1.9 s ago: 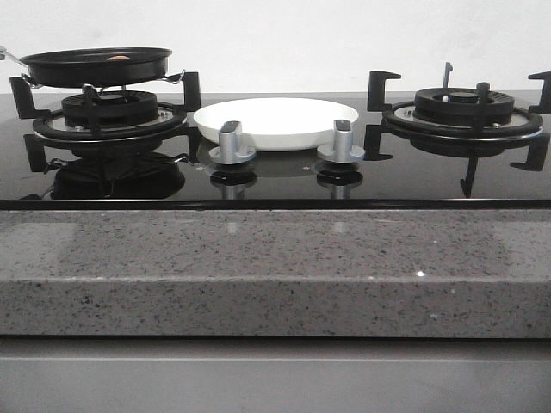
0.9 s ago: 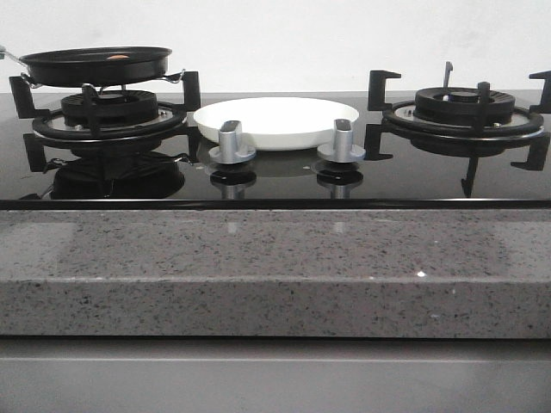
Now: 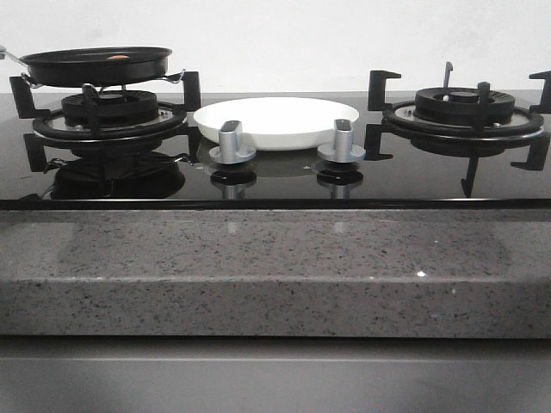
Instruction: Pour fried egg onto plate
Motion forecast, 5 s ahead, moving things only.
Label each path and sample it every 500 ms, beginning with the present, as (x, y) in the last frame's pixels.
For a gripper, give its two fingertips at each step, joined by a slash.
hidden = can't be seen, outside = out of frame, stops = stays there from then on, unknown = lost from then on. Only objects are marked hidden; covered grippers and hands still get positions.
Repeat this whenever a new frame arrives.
white plate: (276, 123) (276, 123) (276, 123) (276, 123) (276, 123) (276, 123) (276, 123) (276, 123) (277, 123) (282, 92) (287, 45)
robot's right gripper: outside outside outside outside outside outside (362, 47)/(392, 50) (353, 96)/(380, 98) (350, 114)/(364, 116) (357, 90)/(359, 90) (383, 20)/(386, 20)

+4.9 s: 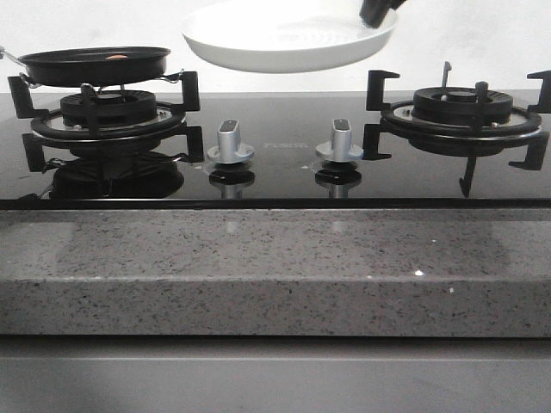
white plate: (289, 34) (281, 84) (275, 124) stops
robot's right gripper: (378, 15)/(380, 16) (372, 75)/(375, 75) (370, 91)/(373, 91) stops

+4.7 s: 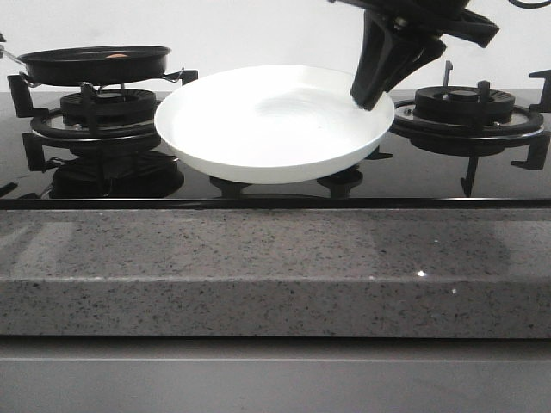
black frying pan: (94, 66) (94, 66) (94, 64) (90, 42) (125, 19) (193, 5) (239, 1) (241, 4) (239, 7) (215, 8) (174, 5)
fried egg: (114, 65) (114, 65) (114, 63) (110, 44) (142, 23) (202, 13) (238, 13) (236, 16) (232, 20) (238, 68) (249, 137)

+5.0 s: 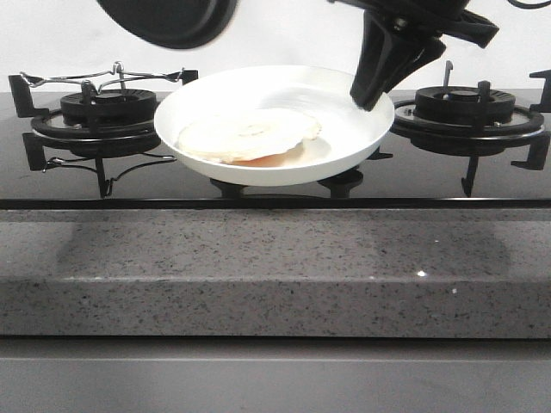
white plate: (275, 126) (275, 126) (275, 126) (275, 126) (275, 126) (275, 126) (275, 126) (268, 84) (268, 59) (281, 109) (279, 125)
black frying pan: (164, 3) (126, 22) (98, 42) (92, 60) (90, 65) stops
fried egg: (249, 137) (249, 137) (249, 137) (249, 137) (249, 137) (249, 137) (249, 137) (241, 92) (239, 64) (254, 113) (253, 128)
robot's right gripper: (370, 92)/(373, 92) (370, 92)/(373, 92) (370, 92)/(373, 92) (370, 92)/(373, 92) (370, 92)/(373, 92) (370, 92)/(373, 92) (370, 92)/(373, 92) (370, 80)/(373, 81) (356, 45)/(359, 46) (363, 96)/(368, 98) (364, 19)/(392, 28)

